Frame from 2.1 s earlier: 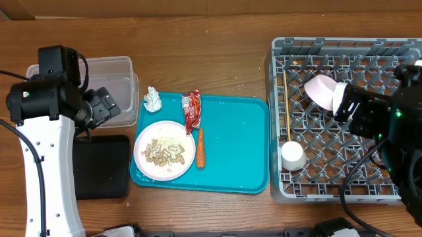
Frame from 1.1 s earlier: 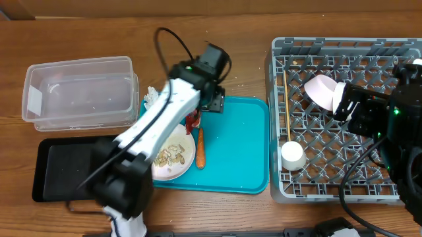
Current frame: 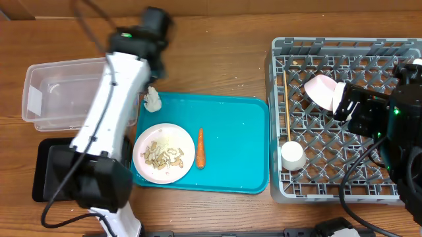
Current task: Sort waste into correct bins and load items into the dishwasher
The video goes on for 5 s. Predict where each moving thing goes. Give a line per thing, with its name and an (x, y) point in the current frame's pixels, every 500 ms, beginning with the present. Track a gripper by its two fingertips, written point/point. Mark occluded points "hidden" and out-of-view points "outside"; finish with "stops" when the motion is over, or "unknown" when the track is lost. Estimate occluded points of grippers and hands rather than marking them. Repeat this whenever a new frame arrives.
red snack wrapper: hidden (99, 106) (99, 106) (99, 106) (100, 106) (104, 106) hidden (100, 106) (100, 106) (97, 106) (90, 105)
crumpled white napkin: (152, 99) (152, 99) hidden hidden hidden (159, 77) (171, 81) (172, 81) (164, 78) (134, 78) (123, 101)
robot's left gripper: (137, 78)/(137, 78) (128, 87)/(141, 82) (153, 96)/(174, 95) (157, 107)/(158, 107) (149, 70)/(149, 69) (108, 90)/(119, 86) (153, 64)/(179, 61) (164, 85)/(181, 84) (169, 74)/(169, 74) (120, 80)/(120, 80) (138, 86)/(156, 82)

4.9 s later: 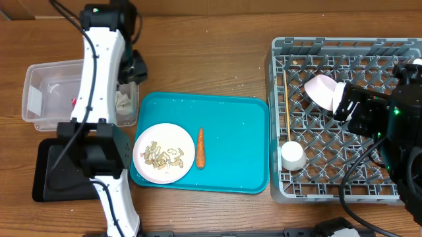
orange carrot: (200, 149) (200, 149) (200, 149) (200, 149) (200, 149) (201, 149) (202, 149) (164, 112) (105, 92) (85, 121) (88, 168)
robot's left gripper: (121, 89)/(138, 83) (201, 111)/(217, 111) (199, 147)/(214, 147) (195, 150)/(211, 149) (196, 147)/(213, 148) (198, 150)/(208, 150) (202, 149)/(206, 149) (194, 107)/(199, 107) (104, 91)/(108, 89) (74, 129)/(79, 125) (84, 165)/(87, 160)

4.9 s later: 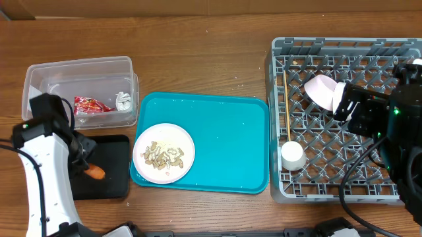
orange carrot: (86, 167) (96, 169) stops
pale pink plate: (164, 153) (164, 153) (164, 153) (166, 152) (168, 146) (169, 140) (168, 143) (173, 145) (150, 144) (120, 142) (96, 140)
peanut and rice scraps: (163, 154) (163, 154) (163, 154) (165, 153) (166, 146) (166, 140) (165, 142) (169, 144) (148, 148) (120, 152) (98, 155)
robot's left gripper: (81, 167)/(85, 162) (92, 171)/(100, 160) (168, 132)/(187, 132) (193, 148)/(202, 151) (194, 146)/(199, 148) (196, 146)/(196, 146) (194, 154)/(194, 154) (204, 153)/(204, 153) (182, 137)/(182, 137) (133, 123)/(134, 123) (118, 118)/(118, 118)

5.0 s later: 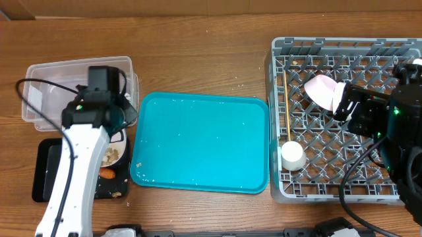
pale pink plate: (96, 140) (92, 140) (89, 139) (91, 144) (90, 147) (88, 146) (90, 138) (97, 139) (151, 106) (216, 64) (252, 75)
peanut and rice scraps: (98, 155) (94, 168) (90, 179) stops
robot's left gripper: (118, 118)/(118, 118) (101, 128)/(101, 127) (100, 126)/(100, 126) (105, 135)/(105, 135) (99, 137)/(100, 137) (98, 132)/(98, 132) (101, 130)/(101, 130) (114, 132)/(114, 132) (108, 88)/(108, 88) (207, 65)/(207, 65) (281, 89)/(281, 89)

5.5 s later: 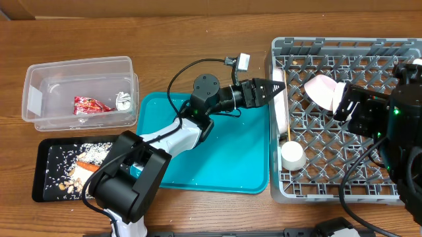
pale pink plate: (280, 101) (286, 104) (291, 107) stops
robot's left gripper: (274, 86)/(285, 85) (243, 78)/(265, 70) (122, 80)/(165, 77) (81, 109)/(130, 106) (85, 106)/(133, 104) (90, 103)/(137, 101) (97, 99)/(142, 99) (100, 98)/(144, 99) (101, 98)/(144, 99) (101, 98)/(144, 99) (87, 105)/(134, 104)
robot's right gripper: (347, 89)/(397, 101) (347, 89)/(397, 101) (347, 89)/(397, 101) (347, 89)/(397, 101) (347, 96)/(398, 108) (394, 84)/outside (360, 121)/(397, 138) (350, 126)/(383, 141) (353, 129)/(384, 146) stops

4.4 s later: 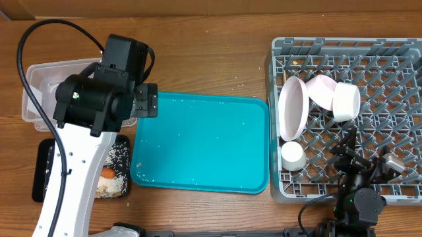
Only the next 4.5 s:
robot's left gripper: (101, 98)/(144, 99) (94, 101)/(140, 100) (70, 92)/(121, 91) (94, 121)/(140, 125) (112, 134)/(151, 138) (120, 135)/(157, 140) stops

